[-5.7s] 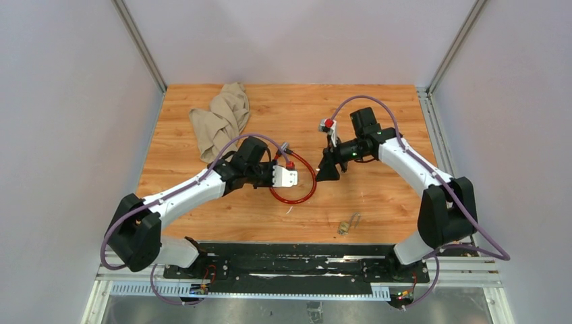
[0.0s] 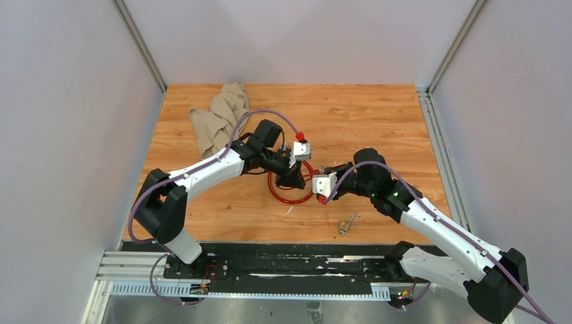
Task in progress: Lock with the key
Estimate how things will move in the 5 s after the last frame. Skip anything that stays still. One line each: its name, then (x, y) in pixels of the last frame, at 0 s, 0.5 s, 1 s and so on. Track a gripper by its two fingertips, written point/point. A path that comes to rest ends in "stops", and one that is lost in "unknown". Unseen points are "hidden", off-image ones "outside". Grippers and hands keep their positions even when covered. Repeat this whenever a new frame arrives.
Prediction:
small red padlock: (314, 174) (311, 176) (308, 178) (308, 178) (309, 178) (307, 175) (304, 168) (296, 166) (289, 166) stops
small silver key: hidden hidden (318, 179) (317, 179) (316, 178) (315, 175) (312, 168) (304, 166) (297, 166) stops
left gripper: (305, 187)/(307, 178) (304, 187)/(306, 178) (303, 186)/(305, 178) (305, 188)/(306, 177) (306, 190)/(307, 175) (304, 184)/(305, 173) (301, 174)/(301, 166) (294, 171)/(295, 162) (286, 172)/(289, 160) stops
right gripper: (317, 179)/(319, 172) (317, 187)/(320, 173) (317, 195)/(320, 174) (314, 189)/(317, 176) (312, 184)/(315, 178) (313, 183)/(316, 176) (315, 178)/(318, 171) (309, 167)/(311, 162) (302, 158)/(303, 154) (299, 162)/(300, 158) (296, 166)/(297, 163)

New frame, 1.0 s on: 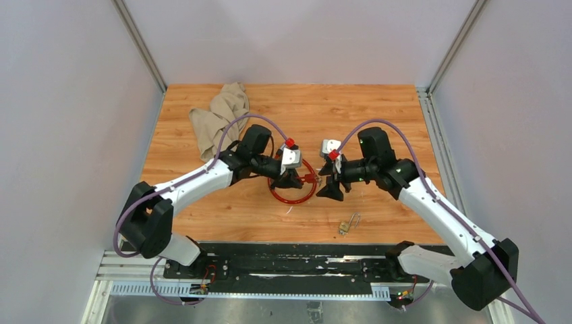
small red padlock: (308, 178) (308, 178) (309, 178) (307, 175) (304, 168) (296, 166) (289, 166) stops
small silver key: (318, 179) (317, 179) (316, 178) (315, 175) (312, 167) (304, 166) (297, 166) stops
left gripper: (303, 186)/(305, 178) (305, 188)/(306, 177) (306, 190)/(307, 175) (304, 184)/(305, 172) (301, 174)/(301, 165) (294, 171)/(295, 162) (286, 172)/(289, 160) (286, 171)/(288, 159) stops
right gripper: (317, 195)/(320, 174) (314, 189)/(317, 176) (312, 184)/(315, 178) (313, 183)/(316, 176) (315, 178)/(318, 170) (309, 167)/(311, 162) (301, 158)/(302, 154) (299, 162)/(300, 158) (296, 166)/(297, 163) stops

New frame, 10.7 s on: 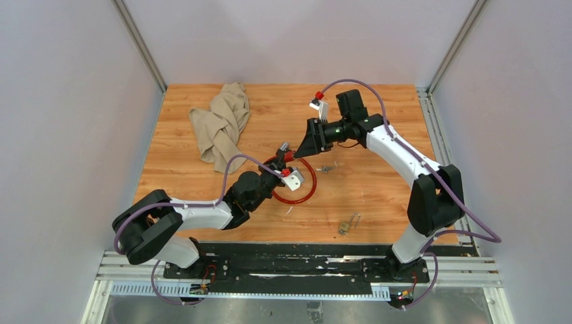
right gripper: (294, 158)/(295, 154) (292, 159)/(293, 155) (291, 161)/(292, 157) (293, 163)/(293, 159) (294, 165)/(295, 161) (299, 164)/(299, 160) (304, 163)/(303, 159) (314, 160)/(312, 157) (324, 157)/(321, 154) (304, 157)/(303, 154) (293, 156)/(294, 153)

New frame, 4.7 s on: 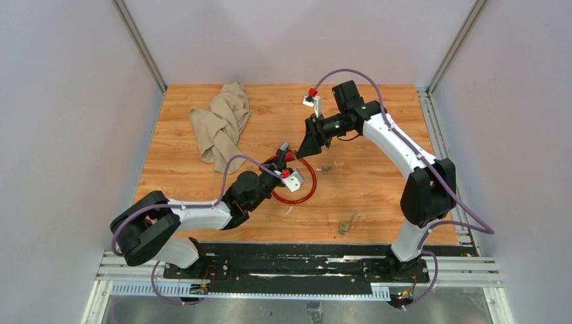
right gripper: (297, 158)/(297, 154) (294, 157)/(295, 154) (299, 160)/(298, 157) (317, 162)/(314, 159) (306, 155)/(305, 152) (296, 151)/(296, 147) (294, 155)/(295, 151) (294, 159)/(295, 156) (294, 162)/(294, 158) (307, 159)/(305, 156) (322, 154)/(319, 151)

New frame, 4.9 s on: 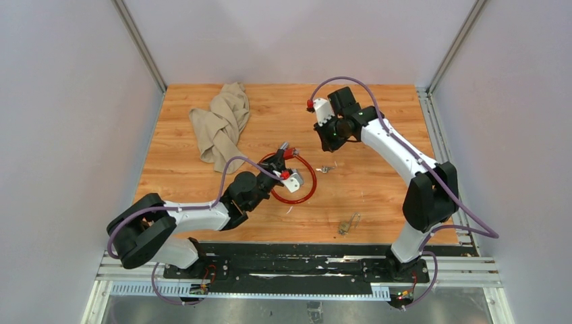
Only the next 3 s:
small red padlock: (289, 153) (291, 158) (294, 165) (294, 163) (292, 153) stops
small silver key: (297, 152) (299, 156) (304, 164) (303, 162) (299, 154) (299, 151) (299, 150)
left gripper: (285, 158)/(282, 149) (288, 162)/(285, 154) (293, 170)/(290, 163) (293, 168)/(290, 160) (291, 158)/(286, 150) (290, 155)/(283, 145) (290, 151)/(281, 139)
right gripper: (326, 151)/(322, 149) (316, 158)/(315, 155) (313, 161)/(313, 157) (305, 158)/(306, 154) (293, 151)/(294, 147) (288, 149)/(289, 144) (289, 147)/(290, 143)

